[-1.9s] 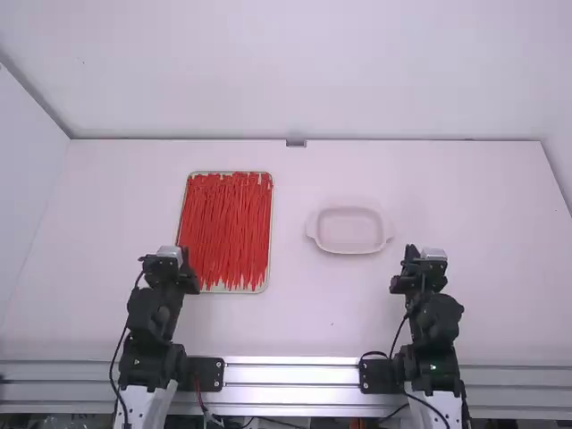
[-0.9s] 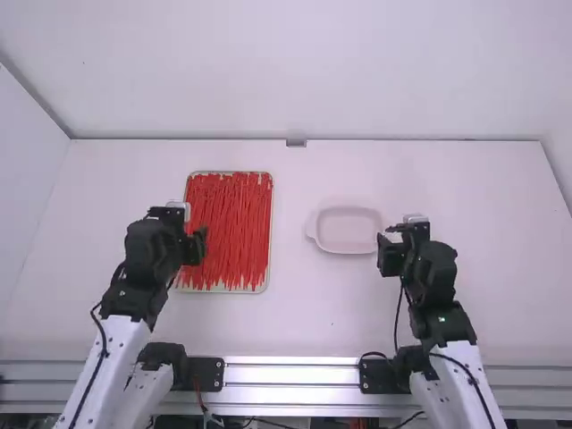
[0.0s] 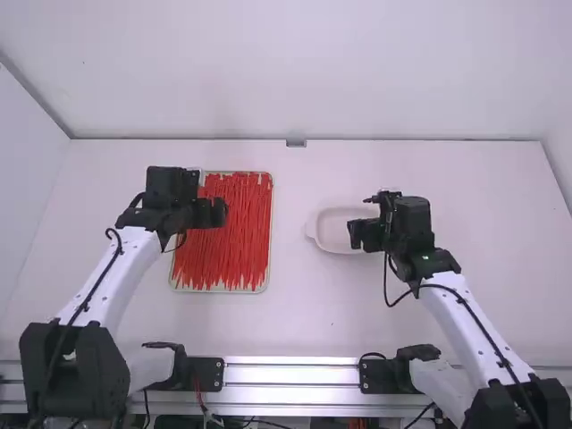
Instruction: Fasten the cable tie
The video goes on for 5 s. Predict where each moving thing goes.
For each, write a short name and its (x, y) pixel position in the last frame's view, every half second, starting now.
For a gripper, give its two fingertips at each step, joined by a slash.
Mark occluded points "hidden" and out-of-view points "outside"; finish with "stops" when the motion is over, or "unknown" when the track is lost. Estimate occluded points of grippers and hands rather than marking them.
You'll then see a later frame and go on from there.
robot's left gripper: (194, 210)/(228, 209) (194, 210)/(229, 208) (189, 200)/(225, 199) (196, 166)/(234, 169) (218, 167)/(251, 170) (244, 178)/(273, 182) (254, 187)/(266, 188) (255, 194)/(263, 195) stops
robot's right gripper: (349, 224)/(384, 220) (347, 223)/(382, 219) (343, 219)/(378, 214) (327, 218)/(357, 206) (325, 221)/(354, 208) (323, 225)/(351, 213) stops

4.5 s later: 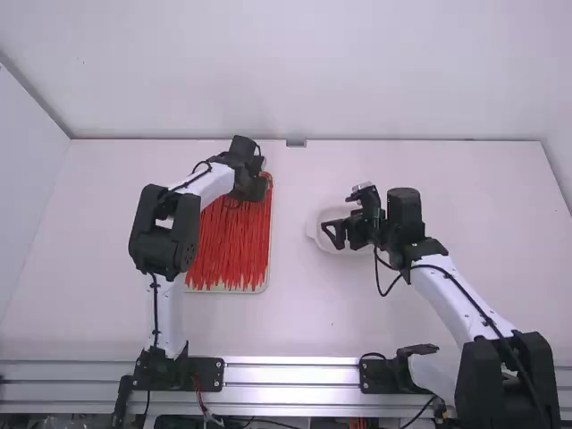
red cable tie: (250, 229) (250, 229) (250, 229) (250, 229) (250, 229) (250, 229) (248, 224) (244, 207) (240, 188) (236, 189) (238, 200)
robot's left gripper: (257, 194)/(262, 195) (254, 194)/(259, 195) (255, 194)/(258, 194) (255, 195)/(259, 196) (256, 196)/(258, 196) (257, 193)/(258, 194) (252, 184)/(253, 184) (244, 147)/(245, 147) (233, 119)/(235, 119) (235, 124)/(236, 124) (222, 145)/(223, 145)
robot's right gripper: (323, 225)/(351, 214) (322, 226)/(349, 214) (322, 226)/(349, 214) (321, 226)/(349, 214) (321, 226)/(349, 214) (321, 226)/(349, 214) (322, 226)/(349, 214) (321, 227)/(349, 215) (321, 224)/(348, 211) (312, 206)/(336, 187) (295, 207)/(316, 184)

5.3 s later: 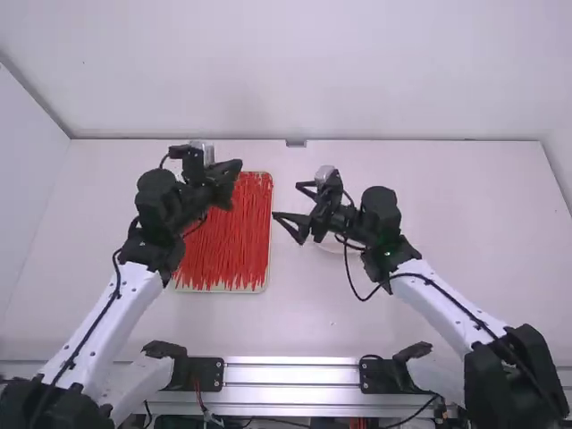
red cable tie: (245, 215) (273, 223) (282, 216) (298, 207) (313, 198) (316, 195) (311, 195) (308, 194) stops
robot's left gripper: (240, 162)/(241, 162) (270, 173)/(270, 173) (273, 173)/(274, 174) (258, 163)/(271, 171) (244, 140)/(261, 164) (286, 135)/(285, 168) (309, 146)/(304, 173) (313, 151)/(309, 171) (314, 156)/(311, 168) (314, 156)/(312, 164) (316, 162)/(316, 162)
robot's right gripper: (275, 213)/(296, 186) (255, 210)/(285, 183) (273, 193)/(273, 193) (286, 184)/(286, 184) (307, 174)/(307, 174) (309, 170)/(309, 170) (302, 174)/(302, 174) stops

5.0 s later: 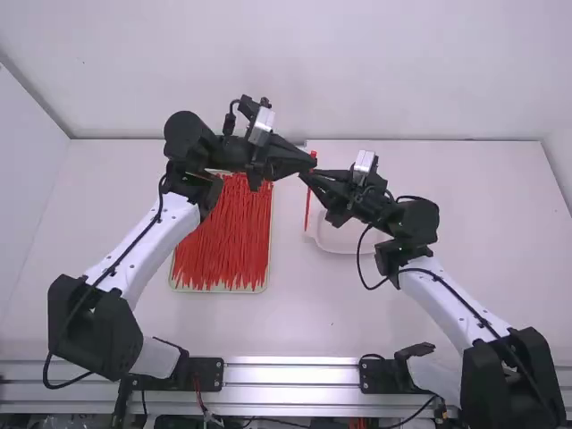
red cable tie: (309, 190) (297, 183) (292, 191) (287, 199) (282, 210) stops
robot's left gripper: (316, 162)/(316, 162) (300, 141)/(300, 141) (292, 141)/(292, 141) (287, 142)/(287, 142) (280, 153)/(280, 153) (279, 148)/(279, 148) (283, 156)/(283, 156) stops
robot's right gripper: (301, 173)/(302, 171) (294, 197)/(314, 154) (290, 215)/(304, 168) (296, 217)/(308, 169) (307, 232)/(310, 192) (292, 244)/(292, 217) (286, 248)/(286, 223) (284, 250)/(283, 226) (281, 248)/(280, 236) (281, 246)/(280, 243) (285, 249)/(285, 247)

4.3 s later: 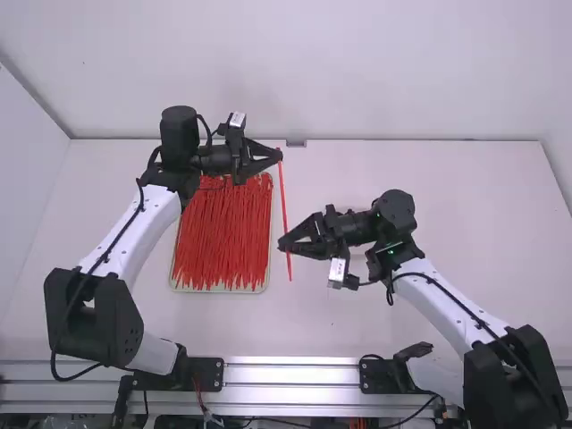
red cable tie: (284, 214) (284, 214) (284, 214) (284, 213) (283, 207) (282, 198) (281, 192) (281, 186) (282, 180) (279, 184) (279, 185)
robot's left gripper: (282, 155)/(282, 155) (282, 156)/(282, 156) (281, 156)/(281, 156) (281, 156)/(281, 156) (281, 159)/(281, 159) (281, 159)/(281, 159) (282, 143)/(282, 143) (282, 132)/(282, 132) (284, 150)/(284, 150) (283, 160)/(283, 160) (283, 161)/(283, 161)
robot's right gripper: (281, 246)/(280, 242) (282, 249)/(281, 244) (286, 250)/(286, 250) (285, 248)/(285, 248) (283, 240)/(283, 240) (279, 229)/(279, 229) (281, 206)/(281, 206) (282, 190)/(282, 190) (281, 192)/(281, 192) (276, 199)/(276, 199) (277, 194)/(277, 194)

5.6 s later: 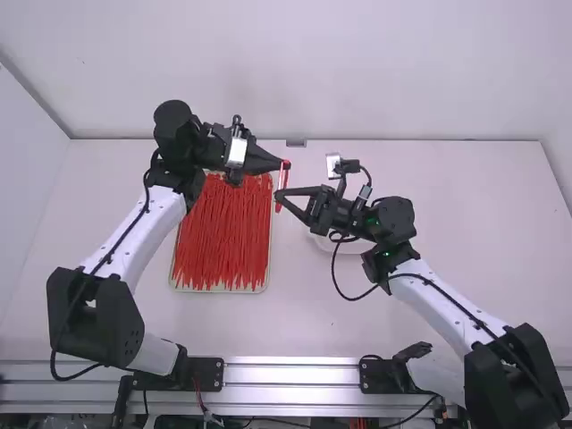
red cable tie: (282, 186) (281, 185) (282, 184) (284, 184) (287, 183) (290, 182) (295, 181) (300, 181) (301, 184) (299, 190) (302, 198)
robot's left gripper: (289, 165)/(289, 165) (287, 163)/(287, 163) (287, 163)/(287, 163) (290, 165)/(290, 165) (296, 169)/(296, 169) (297, 169)/(297, 169) (300, 169)/(300, 169) (306, 172)/(306, 172) (307, 170)/(307, 170) (305, 181)/(305, 181) (310, 189)/(310, 189)
robot's right gripper: (278, 193)/(278, 193) (277, 194)/(277, 194) (280, 192)/(280, 192) (283, 186)/(283, 186) (286, 182)/(286, 182) (292, 178)/(292, 178) (300, 175)/(300, 175) (303, 173)/(303, 173) (311, 169)/(311, 166) (315, 165)/(316, 161) (310, 167)/(310, 164)

